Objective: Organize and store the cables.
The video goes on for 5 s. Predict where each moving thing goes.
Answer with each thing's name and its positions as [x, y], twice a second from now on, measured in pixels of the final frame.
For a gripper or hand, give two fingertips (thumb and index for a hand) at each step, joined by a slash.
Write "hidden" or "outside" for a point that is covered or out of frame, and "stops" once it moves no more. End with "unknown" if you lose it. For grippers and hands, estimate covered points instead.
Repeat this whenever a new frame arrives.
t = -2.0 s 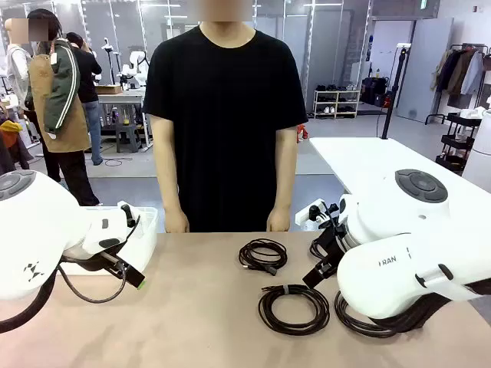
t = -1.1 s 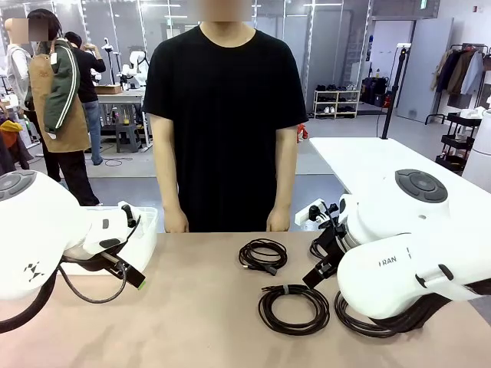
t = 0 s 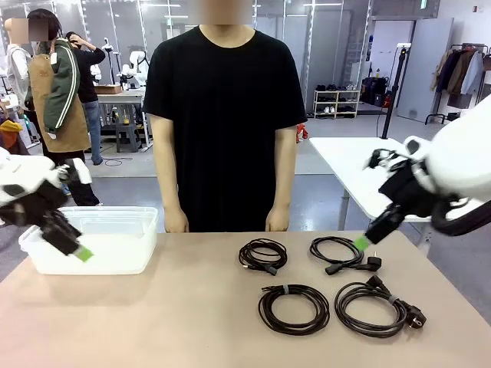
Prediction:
small coiled black power cable: [343, 255] [343, 255] [343, 255] [336, 252] [321, 237] [309, 196] [303, 176] [321, 163] [339, 152] stops
hand on the left: [187, 235]/[182, 241] [189, 235]/[183, 241] [195, 232]/[190, 238] [205, 229]/[199, 234] [216, 230]/[210, 235] [250, 210]/[244, 217] [304, 165]/[302, 172] [331, 149]/[330, 156] [351, 137]/[349, 145] [354, 140]/[351, 147] [363, 160]/[361, 169]
hand on the right: [267, 231]/[273, 238] [269, 230]/[275, 235] [309, 231]/[317, 236] [339, 247]/[350, 256] [331, 238]/[343, 247] [316, 188]/[328, 194] [303, 159]/[314, 166] [320, 143]/[331, 150] [326, 143]/[338, 146] [331, 136]/[341, 143] [335, 138]/[343, 143]
robot's left gripper: [86, 258]/[77, 237] [6, 257]/[8, 234] outside outside stops
robot's right gripper: [377, 228]/[361, 246] [455, 244]/[447, 261] outside outside outside outside outside outside outside outside [457, 252]/[438, 257]

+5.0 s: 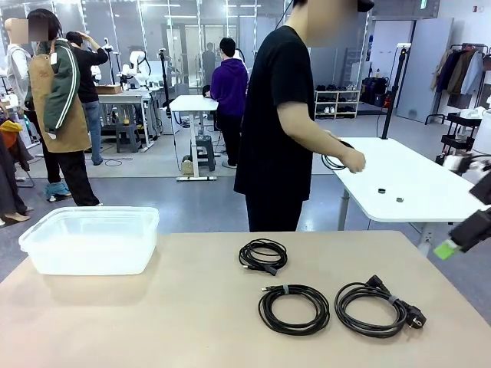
large coiled black power cable: [376, 309] [376, 309] [376, 309] [376, 309] [375, 301] [374, 286] [373, 272] [340, 276] [285, 290] [230, 305] [208, 315]
small coiled black power cable: [337, 153] [337, 148] [345, 143] [352, 141] [354, 138] [355, 135] [356, 132] [355, 131] [352, 132] [349, 132] [348, 133]
hand on the left: [363, 160]/[361, 169] [372, 179]/[372, 184] [364, 151]/[363, 157] [357, 125]/[356, 131] [358, 122]/[358, 128] [360, 120]/[361, 125] [361, 117]/[364, 122] [360, 117]/[363, 121] [356, 117]/[359, 121] [351, 117]/[356, 121] [350, 120]/[354, 124]
hand on the right: [335, 138]/[343, 143] [336, 135]/[342, 142] [339, 127]/[347, 133] [342, 120]/[351, 125] [344, 118]/[354, 122] [346, 116]/[356, 120] [348, 114]/[358, 117] [347, 113]/[357, 117] [344, 113]/[354, 117] stops
robot's right gripper: [457, 252]/[438, 257] [434, 277]/[406, 282] [419, 299]/[388, 304] [409, 303]/[382, 308] [402, 303]/[383, 307] [397, 305]/[390, 307] [398, 275]/[392, 277] [369, 243]/[363, 245] [294, 236]/[288, 238] [229, 273]/[224, 276] [229, 304]/[223, 308]

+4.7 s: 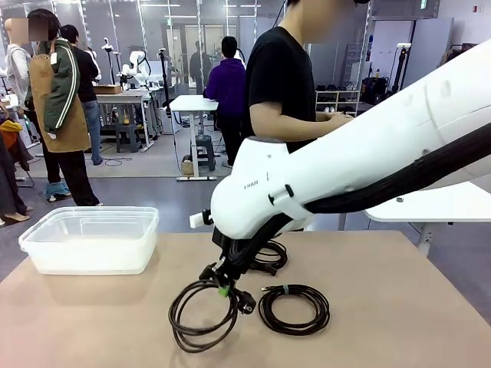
large coiled black power cable: [208, 311] [209, 318] [210, 325] stops
hand on the left: [350, 117]/[354, 121] [350, 122]/[353, 127] [349, 126]/[352, 132] outside outside [357, 115]/[361, 120] [357, 113]/[361, 119] [358, 112]/[362, 116] [360, 111]/[363, 114] [358, 116]/[364, 121] [357, 118]/[364, 126]
robot's left gripper: outside outside outside outside [21, 254]/[20, 232] [84, 258]/[77, 238] [151, 266]/[138, 243] [203, 269]/[184, 244] [211, 280]/[192, 255] [211, 280]/[191, 254] [217, 285]/[193, 263]
robot's right gripper: [226, 288]/[220, 292] [229, 308]/[223, 311] [233, 307]/[220, 315] [255, 273]/[230, 287] [317, 247]/[293, 261] [402, 256]/[382, 270] [457, 245]/[447, 261] outside outside stops

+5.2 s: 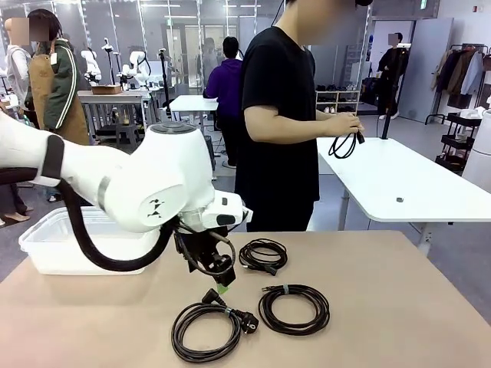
large coiled black power cable: [210, 327] [210, 327] [210, 327] [210, 327] [210, 327] [210, 327] [210, 327] [207, 323] [186, 285] [137, 240] [110, 221]
small coiled black power cable: [346, 139] [344, 140] [340, 143] [336, 145] [326, 152] [324, 154] [315, 175] [320, 184] [323, 186] [328, 197] [342, 224]
hand on the left: [356, 118]/[363, 128] [354, 119]/[361, 128] [357, 114]/[361, 119] [354, 123]/[358, 128] [340, 133]/[342, 140] [325, 145]/[325, 153] [305, 168]/[302, 179] [311, 180]/[305, 191] [312, 182]/[308, 192] [317, 190]/[309, 201] [301, 199]/[292, 208]
hand on the right: [344, 114]/[354, 117] [341, 116]/[351, 121] [338, 116]/[348, 120] [345, 120]/[354, 123] [343, 130]/[351, 137] [334, 143]/[339, 154] [326, 166]/[334, 180] [338, 181]/[341, 190] [336, 185]/[339, 193] [344, 196]/[349, 203] [359, 221]/[369, 225]
robot's left gripper: [222, 289]/[196, 268] [230, 300]/[204, 281] [231, 293]/[196, 285] [241, 292]/[204, 304] [239, 301]/[207, 319] [240, 309]/[217, 322] [233, 310]/[221, 316] [232, 306]/[225, 310] [214, 266]/[207, 270] [171, 229]/[162, 229] [134, 210]/[126, 208]

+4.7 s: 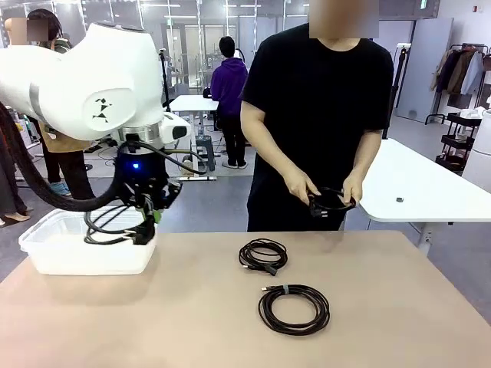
large coiled black power cable: [118, 222] [104, 221] [90, 219] [84, 218] [94, 224] [114, 249] stops
small coiled black power cable: [330, 202] [350, 238] [370, 275] [382, 297] [382, 297] [380, 301] stops
thin coiled black USB cable: [263, 256] [263, 256] [263, 256] [263, 256] [263, 256] [263, 256] [263, 256] [263, 256] [263, 256] [265, 256] [268, 241]
hand on the left: [319, 194]/[309, 205] [288, 203]/[281, 211] [257, 211]/[253, 217] [236, 215]/[232, 220] [229, 214]/[226, 218] [226, 218]/[222, 223] [229, 233]/[223, 240] [241, 231]/[236, 239] [265, 220]/[262, 228] [268, 241]/[263, 252] [264, 241]/[259, 253]
hand on the right: [347, 201]/[354, 206] [367, 235]/[380, 238] [388, 269]/[406, 270] [383, 289]/[407, 295] [351, 282]/[379, 303] [348, 256]/[370, 275] [327, 209]/[329, 214] [322, 206]/[320, 212] [323, 218]/[324, 224] [331, 211]/[329, 217] [327, 207]/[324, 213]
robot's left gripper: [155, 217]/[146, 216] [132, 211]/[124, 209] [132, 212]/[125, 211] [114, 220]/[107, 218] [120, 224]/[112, 222] [126, 227]/[107, 223] [129, 220]/[101, 214] [127, 227]/[96, 223] [128, 226]/[98, 221] [129, 225]/[99, 220] [132, 201]/[104, 199]

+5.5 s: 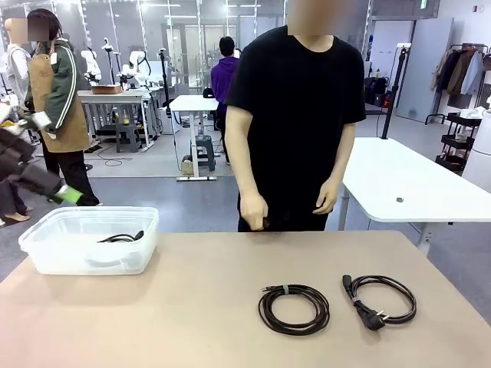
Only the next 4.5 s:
thin coiled black USB cable: [273, 216] [274, 177] [253, 155] [243, 146] [255, 138] [270, 141] [275, 140] [277, 137] [277, 135] [277, 132]
hand on the left: [265, 217]/[260, 228] [266, 179]/[264, 189] [245, 157]/[247, 167] [234, 143]/[241, 153] [249, 135]/[256, 142] [265, 138]/[270, 145] [270, 138]/[274, 144] [272, 136]/[275, 141] [275, 133]/[277, 138] [279, 128]/[278, 134]
hand on the right: [318, 205]/[314, 212] [288, 170]/[284, 184] [256, 148]/[255, 163] [258, 141]/[253, 150] [265, 138]/[263, 144] [282, 140]/[275, 146] [287, 138]/[278, 144] [288, 136]/[279, 141] [286, 133]/[279, 134] [283, 130]/[279, 125]
robot's left gripper: [79, 199]/[66, 199] [40, 243]/[37, 225] [36, 249]/[34, 228] stops
robot's right gripper: outside outside outside outside [411, 278]/[405, 296] [390, 280]/[370, 290] [382, 284]/[354, 290] [377, 288]/[347, 293] [375, 294]/[343, 299] [363, 306]/[355, 308]

